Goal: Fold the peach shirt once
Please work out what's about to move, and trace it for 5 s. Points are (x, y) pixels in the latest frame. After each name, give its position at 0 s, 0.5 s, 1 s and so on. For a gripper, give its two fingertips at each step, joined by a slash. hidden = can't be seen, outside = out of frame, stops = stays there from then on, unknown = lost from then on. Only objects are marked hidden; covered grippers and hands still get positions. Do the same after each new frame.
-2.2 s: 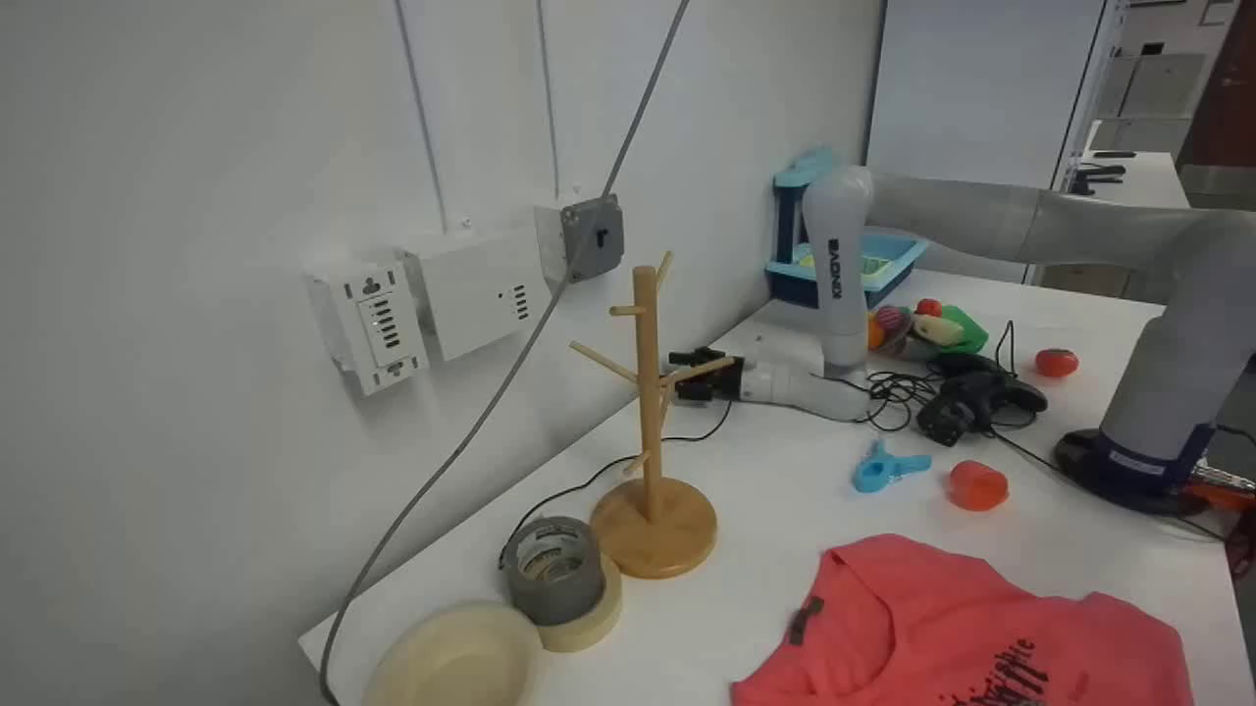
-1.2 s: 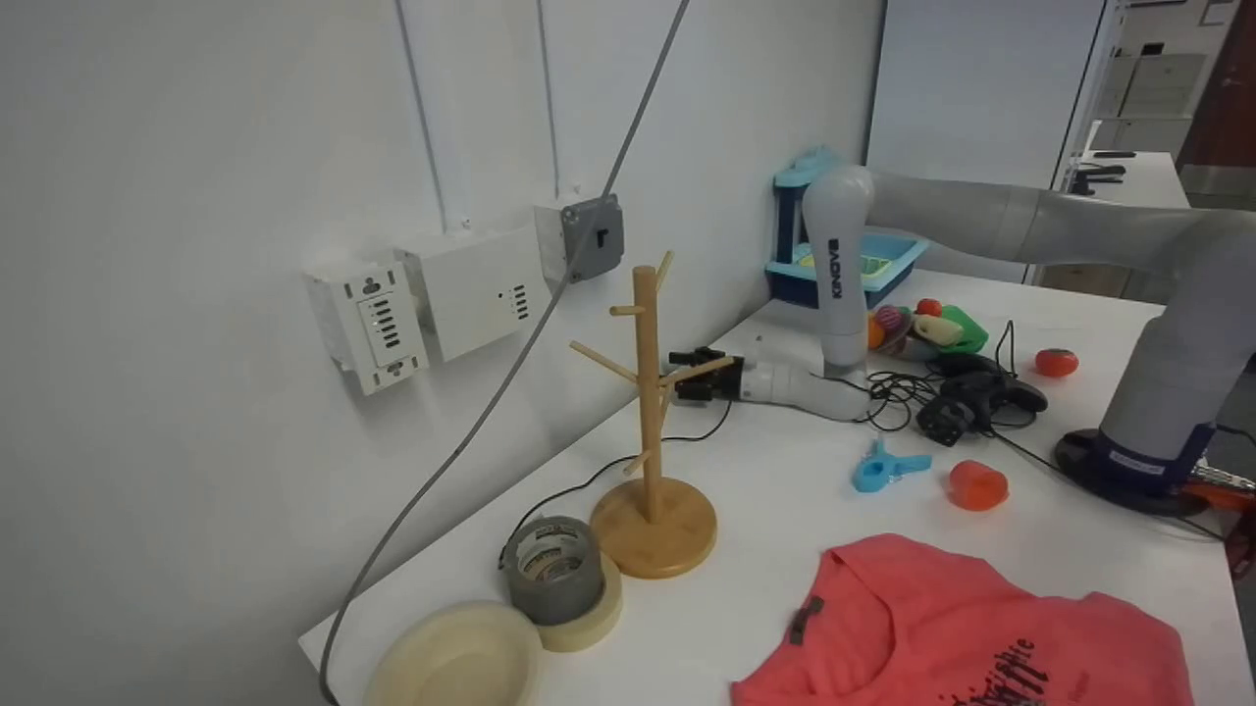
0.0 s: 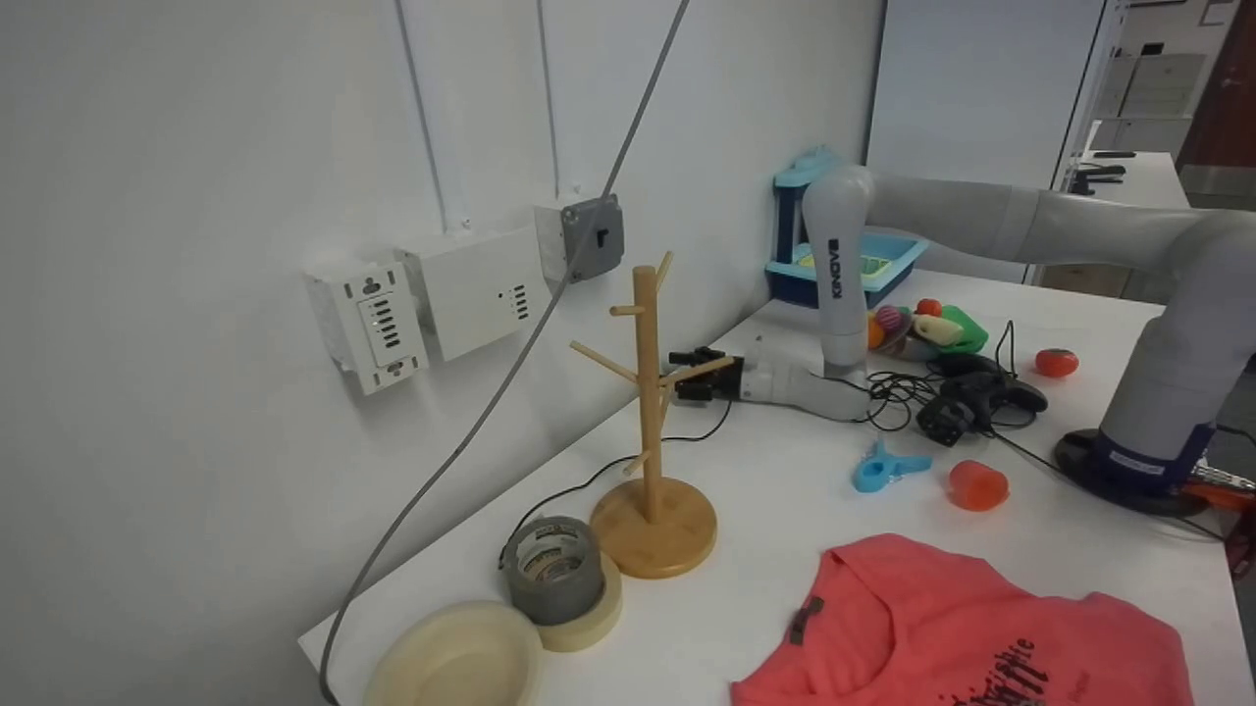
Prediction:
gripper: outside (1252, 271)/(1245, 308) (1232, 374)/(1213, 423) outside/(1250, 540) outside outside/(1254, 597) (1246, 549)/(1182, 584) (1247, 579)/(1172, 602) (1235, 609)/(1153, 621) (1225, 629)/(1142, 638) (1206, 642)/(1127, 653)

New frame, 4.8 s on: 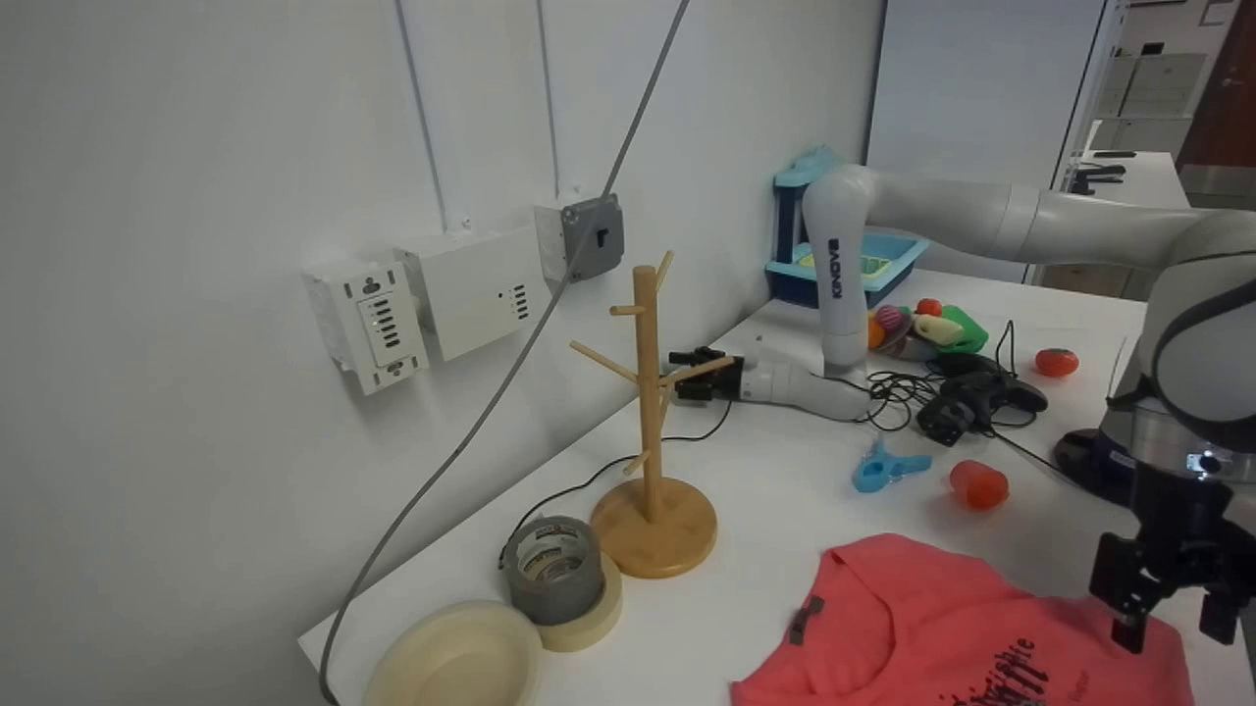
peach shirt: (975, 657) (975, 657) (975, 657) (978, 644) (988, 622) (991, 613) (988, 626) (977, 666) (953, 679) stops
gripper: (1215, 637)/(1133, 647) (1182, 649)/(1122, 658) (1148, 652)/(1134, 654) (1132, 609)/(1126, 610) (1124, 529)/(1119, 530) (1106, 512)/(1101, 514) (1126, 575)/(1122, 578) outside outside outside outside

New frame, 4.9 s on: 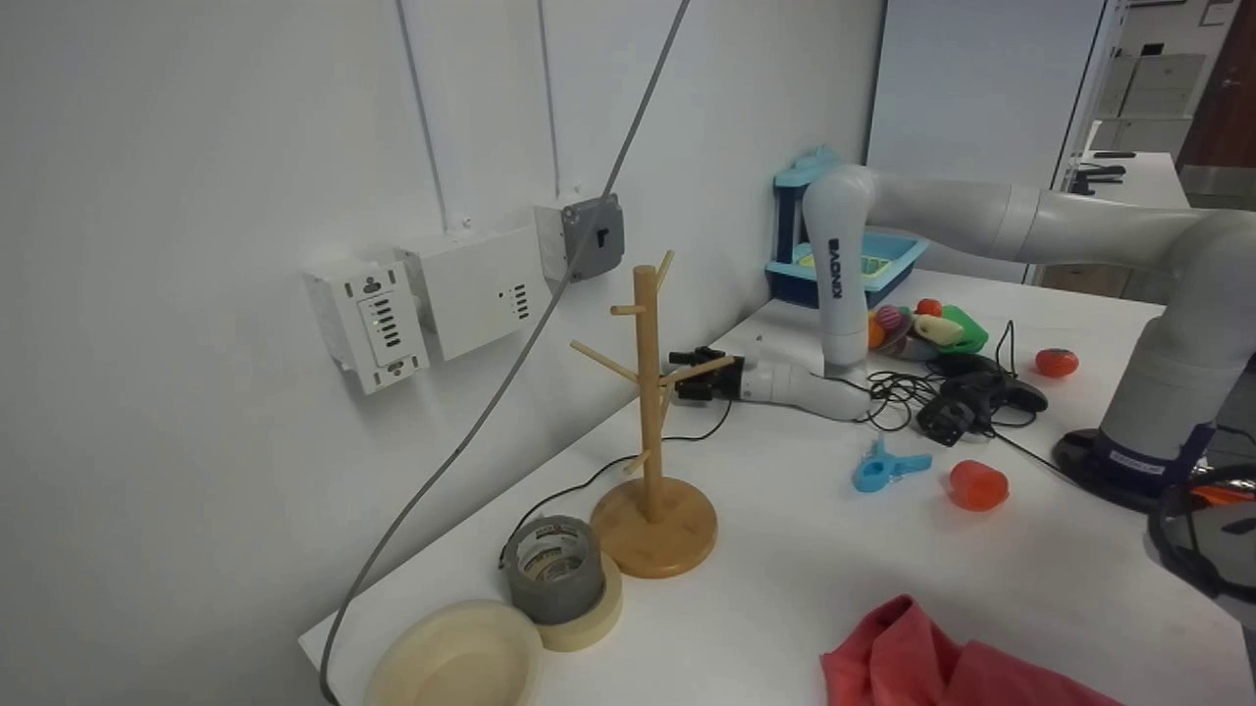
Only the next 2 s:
gripper: outside outside (1240, 603)/outside (1239, 518)/outside outside

